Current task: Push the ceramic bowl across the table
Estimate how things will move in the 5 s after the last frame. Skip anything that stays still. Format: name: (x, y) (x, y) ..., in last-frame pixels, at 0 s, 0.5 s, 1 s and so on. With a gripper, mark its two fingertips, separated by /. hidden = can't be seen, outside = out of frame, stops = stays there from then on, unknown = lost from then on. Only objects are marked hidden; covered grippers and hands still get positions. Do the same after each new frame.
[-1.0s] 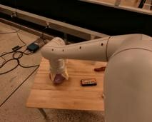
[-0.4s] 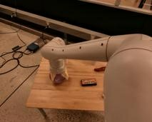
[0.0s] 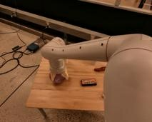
purple ceramic bowl: (59, 75) (59, 75) (59, 75) (59, 75) (59, 75) (59, 75) (59, 75) (59, 75) (58, 75) (51, 75) (46, 74)
robot's right gripper: (53, 81)/(68, 79) (53, 81)/(68, 79) (54, 80)/(68, 78) (56, 77)/(69, 75) (60, 73)/(73, 72) (67, 70)/(79, 71) (71, 73)/(83, 73) (71, 77)/(83, 77) (68, 81)/(80, 79) (60, 81)/(72, 78) (55, 80)/(67, 76)

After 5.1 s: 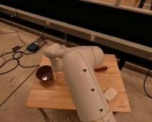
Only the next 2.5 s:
purple ceramic bowl: (45, 74) (41, 72) (37, 70) (33, 69) hidden hidden
robot's right gripper: (54, 80)/(66, 76) (50, 80)/(61, 75) (46, 78)/(57, 73) (40, 76)/(51, 72) (37, 74)/(48, 70) (37, 74)/(48, 70)

